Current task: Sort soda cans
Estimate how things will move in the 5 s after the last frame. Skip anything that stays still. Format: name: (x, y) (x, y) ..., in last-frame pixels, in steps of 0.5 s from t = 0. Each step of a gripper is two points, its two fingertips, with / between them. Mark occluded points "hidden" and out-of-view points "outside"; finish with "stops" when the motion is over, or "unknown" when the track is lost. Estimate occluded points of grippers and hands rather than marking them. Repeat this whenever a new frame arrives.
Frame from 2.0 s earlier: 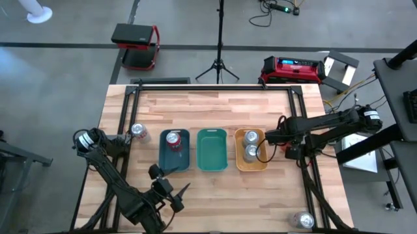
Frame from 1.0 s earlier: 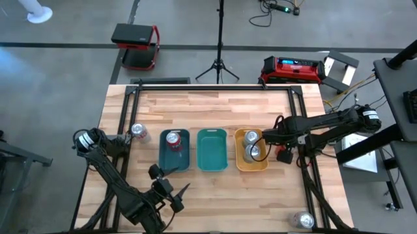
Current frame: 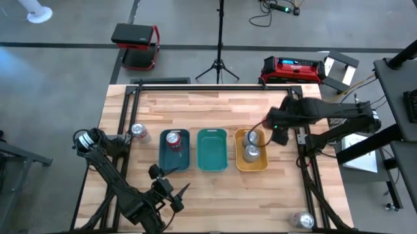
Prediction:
red soda can: (271, 122) (251, 105) (217, 124) (193, 147) (181, 155) (176, 158) (176, 160) (176, 160) (176, 160) hidden hidden
left gripper: (179, 167)/(190, 183) (179, 168)/(190, 183) (175, 169)/(184, 185) (165, 173)/(172, 190) (158, 171)/(166, 188) (156, 165)/(164, 181) (160, 158)/(169, 175) (167, 155)/(180, 170) (171, 152)/(187, 165) (173, 151)/(188, 163) (174, 149)/(189, 161)
right gripper: (270, 115)/(272, 129) (251, 98)/(251, 112) (216, 118)/(218, 131) (190, 141)/(196, 154) (178, 149)/(185, 162) (173, 151)/(180, 164) stops

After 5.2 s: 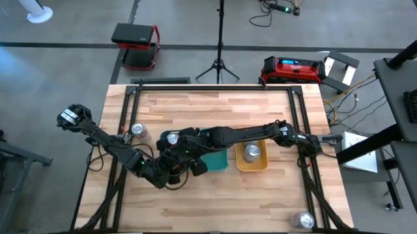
red soda can: hidden hidden (179, 155) (177, 155) (175, 155) (173, 154) stops
left gripper: (175, 149)/(190, 161) (175, 149)/(189, 160) (173, 150)/(186, 160) (170, 151)/(183, 161) (168, 151)/(180, 161) (166, 151)/(179, 161) (165, 151)/(177, 161) (166, 152)/(179, 162) (167, 151)/(179, 162) (165, 150)/(176, 163) (163, 148)/(170, 164)
right gripper: (174, 151)/(182, 163) (174, 150)/(182, 163) (174, 148)/(182, 164) (175, 146)/(181, 164) (173, 146)/(177, 164) (171, 146)/(173, 163) (169, 147)/(169, 163) (169, 148)/(170, 164) (169, 148)/(170, 164) (170, 148)/(172, 162) (174, 147)/(175, 156)

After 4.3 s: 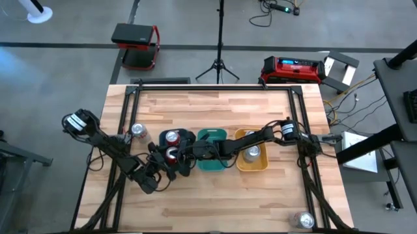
left gripper: (166, 151)/(178, 162) (164, 149)/(172, 164) (162, 147)/(166, 165) (160, 149)/(162, 165) (163, 150)/(167, 165) (165, 150)/(172, 164) (167, 150)/(175, 163) (166, 150)/(174, 164) (166, 150)/(173, 165) (166, 150)/(172, 166) (161, 144)/(166, 158)
right gripper: (169, 148)/(171, 164) (173, 147)/(174, 158) (176, 147)/(177, 152) (190, 154)/(190, 157) (193, 160)/(193, 163) (193, 161)/(193, 163) (193, 161)/(193, 163) (195, 163)/(195, 166) (202, 170)/(203, 172) (210, 177)/(210, 179) (215, 188)/(216, 191)

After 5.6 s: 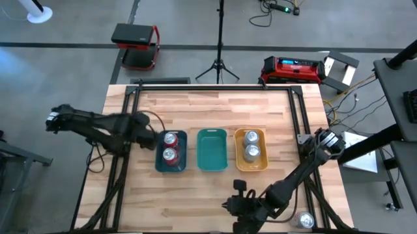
silver soda can: hidden (141, 133) (141, 133) (141, 133) (142, 132) (143, 131) (145, 126) (158, 104) (188, 121) (210, 127) (210, 131)
left gripper: (154, 136)/(157, 147) (134, 127)/(147, 131) (131, 128)/(148, 130) (132, 131)/(149, 131) (134, 132)/(150, 130) (136, 132)/(150, 128) (138, 128)/(151, 122) (153, 110)/(156, 96) (182, 126)/(189, 114) (204, 131)/(218, 124) (204, 134)/(218, 127)
right gripper: (222, 204)/(222, 207) (220, 202)/(220, 205) (218, 197)/(219, 206) (217, 194)/(219, 207) (217, 194)/(219, 207) (217, 194)/(219, 207) (219, 192)/(221, 204) (229, 187)/(229, 196) (244, 180)/(245, 187) (253, 172)/(253, 176) (251, 174)/(251, 179)

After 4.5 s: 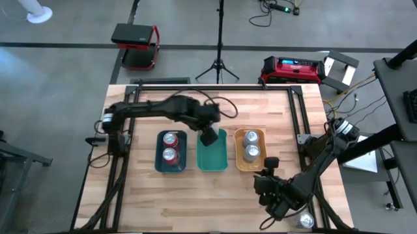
silver soda can: (210, 127) (210, 131) (210, 135) (210, 138) stops
left gripper: (204, 131)/(218, 124) (204, 134)/(218, 127) (204, 137)/(218, 131) (204, 139)/(218, 135) (204, 139)/(218, 135) (204, 139)/(219, 134) (201, 140)/(221, 133) (201, 140)/(222, 132) (201, 150)/(214, 137) (201, 159)/(206, 142) (201, 178)/(203, 159)
right gripper: (253, 172)/(253, 176) (251, 174)/(251, 179) (249, 177)/(249, 181) (248, 179)/(248, 183) (248, 178)/(247, 183) (248, 177)/(247, 184) (248, 175)/(246, 187) (248, 175)/(246, 188) (253, 185)/(250, 201) (258, 196)/(255, 214) (267, 204)/(264, 223)

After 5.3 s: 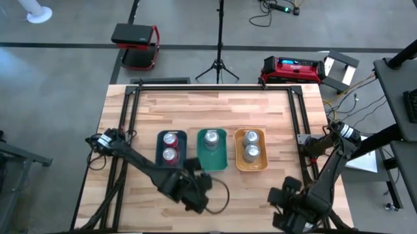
silver soda can: (302, 220) (302, 220) hidden hidden hidden hidden (246, 201) hidden (217, 153) stops
left gripper: (202, 198)/(207, 179) (206, 220)/(208, 200) (207, 227)/(208, 206) (207, 229)/(208, 207) (203, 232)/(205, 212) (195, 233)/(199, 218) (192, 233)/(195, 222) stops
right gripper: (276, 207)/(274, 225) (285, 209)/(287, 226) (293, 212)/(296, 228) (295, 212)/(298, 228) (292, 212)/(296, 227) (269, 205)/(274, 219) (233, 177)/(239, 191) (217, 151)/(223, 164) (213, 147)/(220, 160) stops

